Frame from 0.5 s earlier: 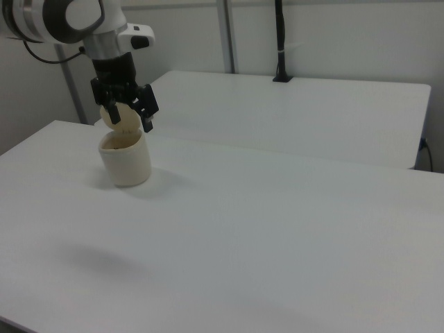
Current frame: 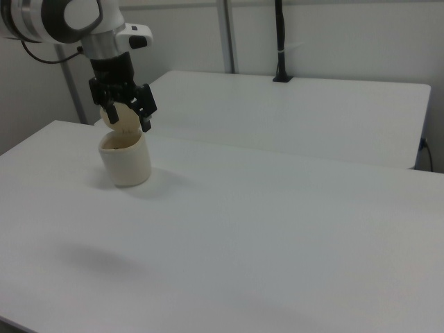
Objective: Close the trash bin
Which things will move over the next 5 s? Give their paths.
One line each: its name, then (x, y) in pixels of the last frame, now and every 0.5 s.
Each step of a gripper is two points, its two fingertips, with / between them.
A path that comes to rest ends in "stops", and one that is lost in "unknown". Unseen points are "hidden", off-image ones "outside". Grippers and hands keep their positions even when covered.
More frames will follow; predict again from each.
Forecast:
cream trash bin lid: (120, 118) (120, 118) (120, 118) (120, 118) (120, 118) (120, 118) (120, 118) (120, 118) (120, 119) (119, 124) (120, 132)
gripper: (147, 130)/(117, 123) (147, 130)/(117, 123) (142, 131)/(111, 126) (134, 118)/(111, 114) (118, 96)/(117, 96) (120, 93)/(119, 93) (119, 94)/(119, 94) (120, 103)/(120, 103) (119, 107)/(119, 107) (118, 114)/(118, 114) (126, 128)/(126, 128)

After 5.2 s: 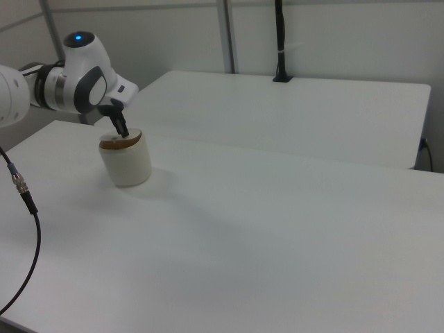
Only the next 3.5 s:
gripper: (126, 135)/(126, 135) (117, 143)/(117, 143) (117, 144)/(117, 144) (119, 144)/(119, 144) (124, 125)/(118, 116) (130, 124)/(113, 107) (148, 129)/(122, 115) (168, 132)/(137, 126)

